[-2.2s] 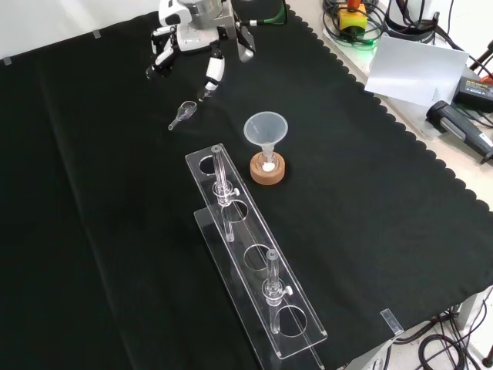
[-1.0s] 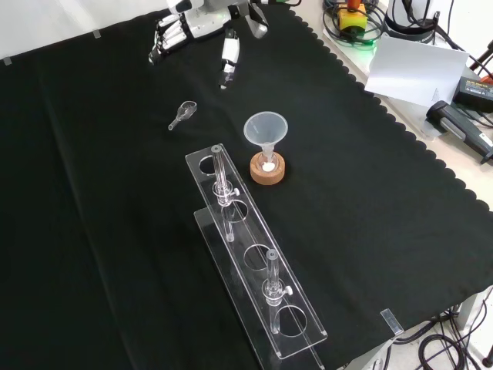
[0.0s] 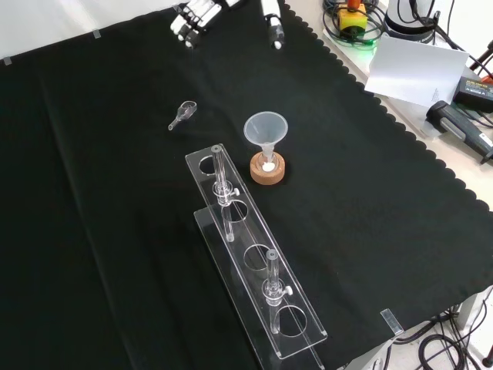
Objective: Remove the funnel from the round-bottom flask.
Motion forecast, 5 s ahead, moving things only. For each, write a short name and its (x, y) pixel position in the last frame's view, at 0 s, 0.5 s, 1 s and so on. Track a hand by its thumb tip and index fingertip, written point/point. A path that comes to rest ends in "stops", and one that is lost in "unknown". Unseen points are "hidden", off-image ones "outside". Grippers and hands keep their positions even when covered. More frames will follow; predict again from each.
white five-fingered robot hand: (278, 47)/(190, 46) (293, 64)/(206, 65) (308, 81)/(221, 84) (320, 98)/(234, 103) (319, 115)/(235, 121) (315, 123)/(231, 128) (313, 122)/(229, 126) (312, 127)/(230, 132) (311, 131)/(231, 136) stops

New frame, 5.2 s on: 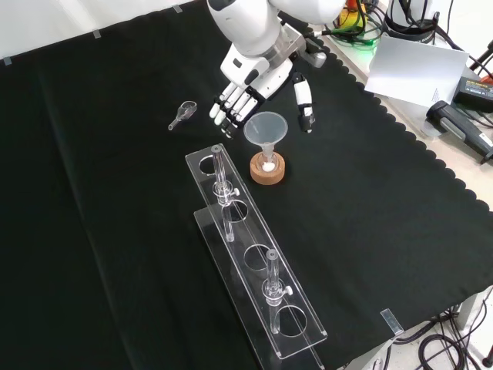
white five-fingered robot hand: (309, 132)/(229, 137) (310, 134)/(231, 139) (307, 135)/(229, 139) (302, 136)/(225, 139) (298, 136)/(222, 139) (296, 137)/(220, 139) (293, 138)/(219, 138) stops

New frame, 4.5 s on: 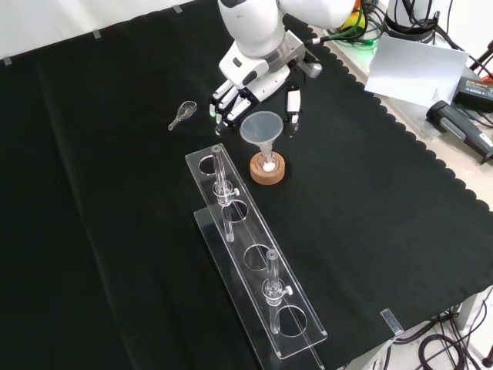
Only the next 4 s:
translucent plastic funnel: (262, 133) (262, 133) (261, 132) (260, 128) (259, 123) (257, 117) (255, 106) (254, 87) (252, 67)
white five-fingered robot hand: (290, 137)/(219, 135) (290, 137)/(221, 135) (289, 136)/(221, 133) (288, 132)/(220, 129) (287, 128)/(220, 123) (285, 122)/(219, 115) (284, 112)/(218, 103) (283, 94)/(215, 80) (282, 76)/(213, 57)

